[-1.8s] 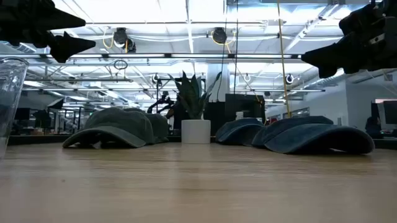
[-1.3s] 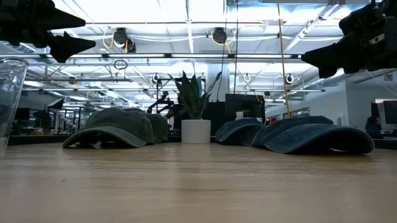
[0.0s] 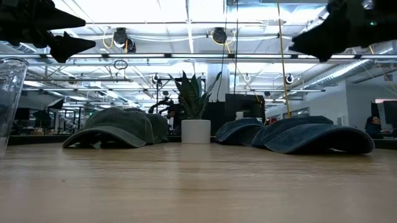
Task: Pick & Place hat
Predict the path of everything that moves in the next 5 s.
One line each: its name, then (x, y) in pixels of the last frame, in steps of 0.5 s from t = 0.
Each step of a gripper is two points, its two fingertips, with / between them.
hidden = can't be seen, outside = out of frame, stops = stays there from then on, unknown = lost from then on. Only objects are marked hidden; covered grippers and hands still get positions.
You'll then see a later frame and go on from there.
robot's right gripper: (291, 49)/(289, 56) (311, 106)/(303, 106) (311, 116)/(305, 116) (316, 120)/(310, 122) (318, 125)/(311, 129) (316, 122)/(310, 126) (314, 122)/(310, 125) (311, 121)/(308, 123) stops

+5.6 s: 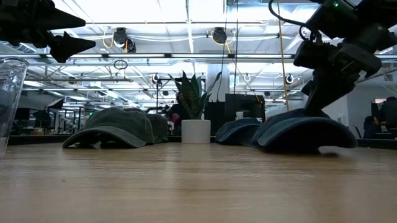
blue denim cap: (305, 131) (302, 125) (299, 120) (291, 106) (279, 81) (271, 61) (264, 42) (256, 22) (243, 19) (228, 23) (219, 34)
robot's left gripper: (97, 43)/(85, 23) (97, 43)/(85, 23) (97, 43)/(85, 23) (97, 43)/(85, 23) (97, 43)/(85, 23) (97, 43)/(85, 23) (97, 43)/(86, 23) (97, 43)/(86, 24) (97, 39)/(88, 18) (99, 46)/(94, 16) (124, 34)/(121, 4)
robot's right gripper: (305, 114)/(305, 114) (302, 104)/(302, 104) (301, 98)/(301, 98) (295, 81)/(295, 81) (290, 62)/(290, 62) (281, 42)/(281, 42) (275, 14)/(275, 14) outside outside (247, 7)/(247, 7) (232, 21)/(232, 21)

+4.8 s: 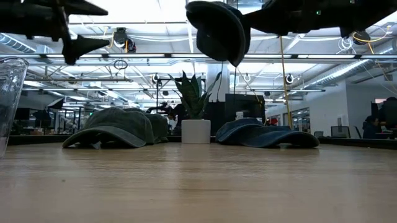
blue denim cap: (219, 32) (218, 36) (217, 39) (216, 42) (217, 39) (216, 32) (217, 37) (216, 38) (217, 44) (215, 43) (213, 48)
robot's left gripper: (113, 40)/(110, 11) (143, 38)/(144, 8) (188, 26)/outside (200, 27)/outside (198, 34)/(205, 5) (206, 11)/outside (188, 24)/outside (196, 36)/(203, 0) (202, 68)/(214, 34) (217, 19)/outside (196, 58)/(205, 18)
robot's right gripper: (236, 19)/(236, 19) (230, 21)/(230, 21) (230, 23)/(230, 23) (231, 32)/(231, 32) (233, 29)/(233, 29) (234, 26)/(234, 26) (238, 27)/(238, 27) (237, 30)/(237, 30) (237, 30)/(237, 30) (234, 36)/(234, 36) (234, 36)/(234, 36)

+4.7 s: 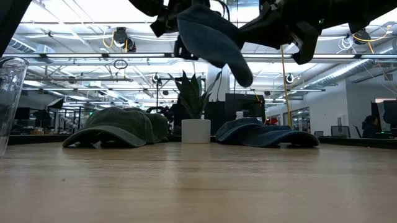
blue denim cap: (214, 42) (213, 52) (214, 49) (208, 27) (162, 11) (66, 11) (16, 9) (2, 34) hidden hidden hidden
robot's left gripper: (211, 27)/outside (201, 63)/(208, 24) (204, 38)/(206, 11) (215, 4)/(214, 3) outside outside outside outside outside outside outside
robot's right gripper: (234, 36)/(234, 36) (234, 35)/(234, 35) (234, 35)/(234, 35) (232, 30)/(232, 30) outside outside/(239, 5) outside/(239, 4) outside/(239, 2) outside/(239, 5) (244, 1)/(239, 7) outside/(240, 4)

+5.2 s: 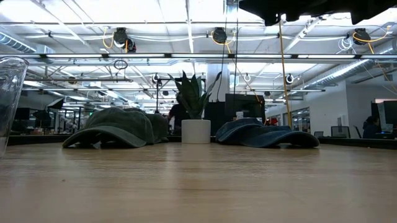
robot's left gripper: outside outside outside outside outside outside (136, 29)/(133, 21) (135, 43)/(133, 32) stops
robot's right gripper: outside/(241, 5) (247, 5)/(242, 12) (247, 3)/(241, 10) (247, 2)/(241, 9) (244, 12)/(240, 18) (262, 44)/(262, 47) (267, 56)/(269, 57) (266, 54)/(269, 56) (267, 53)/(269, 58) (266, 67)/(267, 73) (267, 54)/(264, 61)

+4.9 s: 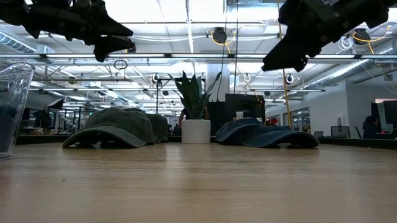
blue denim cap: (275, 136) (275, 136) (275, 136) (274, 136) (274, 136) (277, 125) (266, 95) (261, 60) (265, 52) stops
blue denim cap: (243, 132) (243, 132) (243, 132) (242, 132) (241, 132) (240, 132) (241, 121) (233, 110) (239, 120) (242, 134) (242, 134)
robot's right gripper: (264, 60)/(263, 67) (298, 112)/(292, 107) (303, 134)/(293, 122) (299, 142)/(290, 127) (290, 133)/(289, 130) (286, 110)/(286, 110) (285, 66)/(285, 66) (286, 33)/(286, 33) (290, 25)/(290, 25) stops

